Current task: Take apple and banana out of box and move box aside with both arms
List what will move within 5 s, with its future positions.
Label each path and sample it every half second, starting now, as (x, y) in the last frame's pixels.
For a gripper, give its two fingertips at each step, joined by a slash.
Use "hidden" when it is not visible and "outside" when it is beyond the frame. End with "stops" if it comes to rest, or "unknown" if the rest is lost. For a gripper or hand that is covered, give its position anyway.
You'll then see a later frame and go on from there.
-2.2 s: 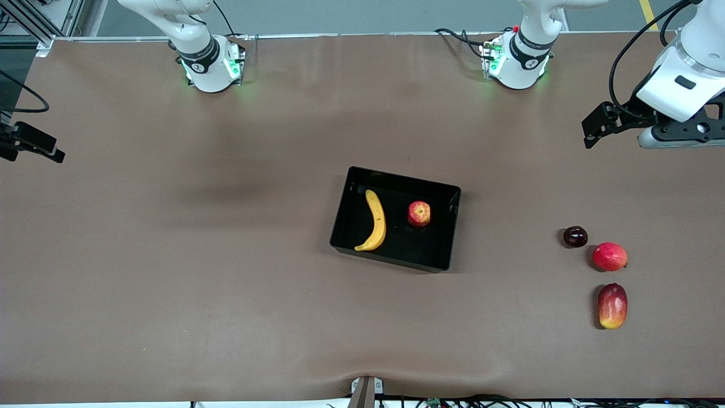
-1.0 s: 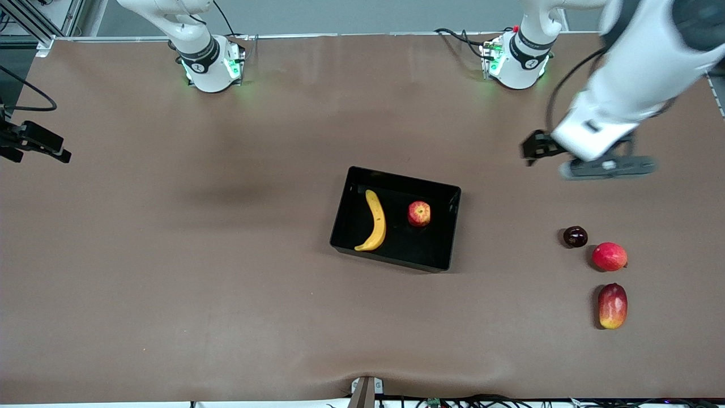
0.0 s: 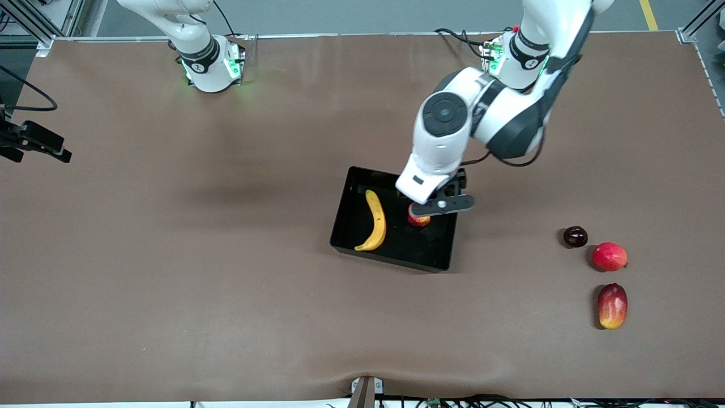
red apple: (419, 213) (419, 213) (419, 213) (419, 213) (419, 213) (418, 214) (430, 222) (477, 239) (525, 256) (549, 269) (563, 282)
robot's left gripper: (411, 198)/(447, 193) (387, 204)/(419, 196) (378, 206)/(409, 198) (398, 216)/(427, 207) (404, 217)/(433, 208) (407, 217)/(427, 211) (405, 223)/(426, 216) (454, 236)/(479, 230) (517, 254)/(543, 251) (551, 274)/(576, 272) (555, 283)/(578, 282)

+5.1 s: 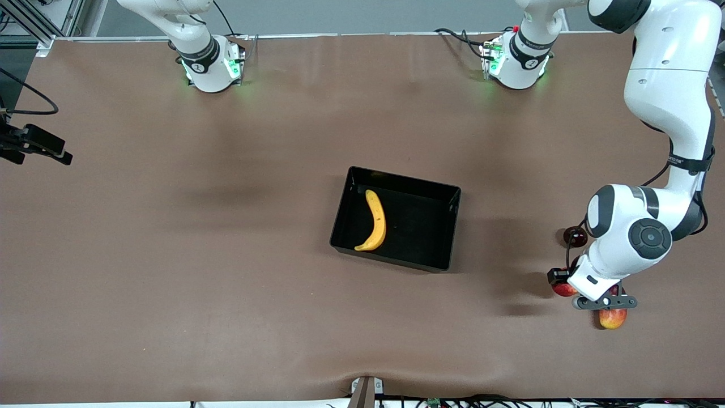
robot's left gripper: (554, 283)/(577, 282) (552, 283)/(575, 282) (552, 283)/(575, 281) (554, 282)/(576, 281) (551, 282)/(582, 280) (550, 286)/(583, 285) (503, 268)/(538, 266) (426, 243)/(459, 239) (375, 221)/(407, 221) (365, 220)/(394, 221) (360, 220)/(386, 222)

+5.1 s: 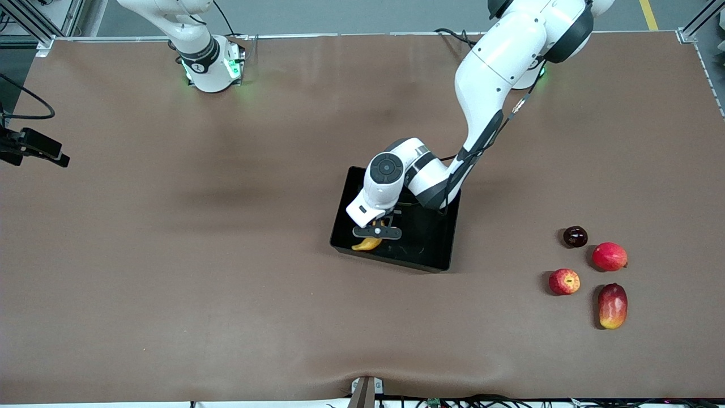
yellow banana: (374, 222) (368, 225) (362, 228) (371, 235) (427, 251) (483, 262) (513, 263) (522, 261) stops
black box: (397, 219) (397, 221) (397, 222) (397, 223) (397, 223) (397, 223) (397, 223) (397, 223) (397, 223) (397, 223) (392, 236)
robot's left gripper: (362, 221)/(384, 223) (364, 223)/(375, 224) (361, 230)/(372, 231) (361, 235)/(374, 236) (428, 256)/(442, 255) (481, 263)/(495, 264) (509, 265)/(522, 267) (519, 263)/(532, 266) (526, 264)/(538, 267) (526, 265)/(539, 269) (514, 267)/(548, 274)
robot's right gripper: (22, 161)/(66, 163) (24, 162)/(67, 164) (25, 163)/(68, 165) (51, 181)/(91, 183) (80, 184)/(114, 185) (134, 191)/(168, 194) (216, 209)/(250, 216) (285, 218)/(317, 223) (328, 216)/(356, 223) (339, 221)/(348, 223) (333, 225)/(335, 225)

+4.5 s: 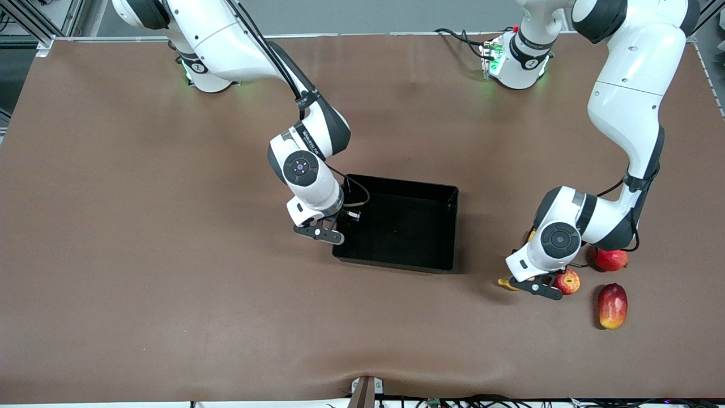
black box: (397, 223) (392, 236) (315, 240) (236, 239) (176, 233) (170, 222) stops
robot's left gripper: (526, 265)/(539, 269) (514, 267)/(548, 274) (536, 256)/(578, 259) (561, 239)/(605, 238) (582, 216)/(631, 214) (588, 205)/(638, 203) (590, 177)/(640, 174) (590, 139)/(638, 136) (589, 132)/(636, 130) (593, 137)/(641, 135) (593, 136)/(641, 134)
robot's right gripper: (339, 221)/(348, 223) (333, 225)/(335, 225) (268, 227)/(270, 227) (168, 235)/(170, 235) (116, 236)/(118, 236) (117, 225)/(119, 226) (107, 224)/(123, 224) (45, 261)/(82, 256) (46, 250)/(88, 239) (36, 171)/(82, 166) (41, 139)/(87, 136)

